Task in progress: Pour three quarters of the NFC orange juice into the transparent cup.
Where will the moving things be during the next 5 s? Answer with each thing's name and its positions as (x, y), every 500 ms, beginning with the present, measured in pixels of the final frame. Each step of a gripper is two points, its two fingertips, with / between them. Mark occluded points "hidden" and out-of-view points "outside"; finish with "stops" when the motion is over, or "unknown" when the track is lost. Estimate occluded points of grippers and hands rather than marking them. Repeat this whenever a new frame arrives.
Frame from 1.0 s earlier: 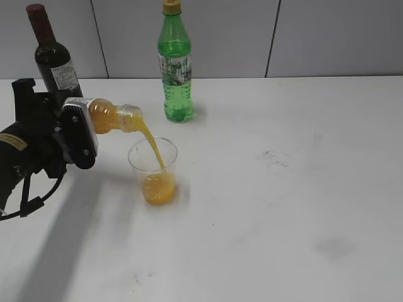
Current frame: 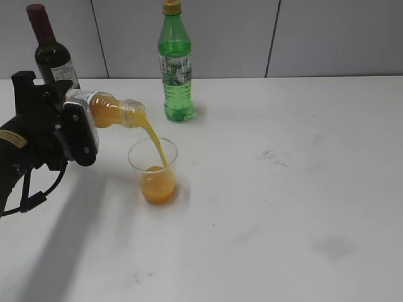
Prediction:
clear orange juice bottle: (89, 108) (89, 108) (90, 108) (90, 108) (90, 108) (90, 108) (83, 97) (76, 84) (70, 57) (102, 75) (108, 89)
robot's left gripper: (67, 85)/(76, 113) (67, 84)/(76, 112) (67, 84)/(76, 112) (68, 84)/(75, 112) (68, 83)/(74, 111) (68, 82)/(74, 110) (70, 82)/(82, 110) (67, 84)/(96, 98) (75, 59)/(100, 66) (106, 84)/(126, 92) (107, 91)/(132, 98)

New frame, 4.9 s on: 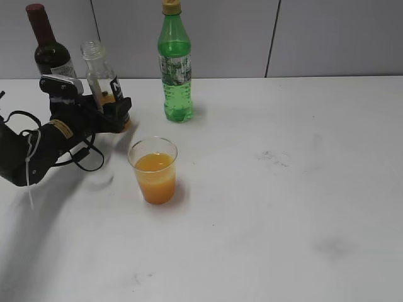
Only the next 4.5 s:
robot's left gripper: (110, 95)/(130, 101) (99, 54)/(129, 63) outside outside outside outside stops

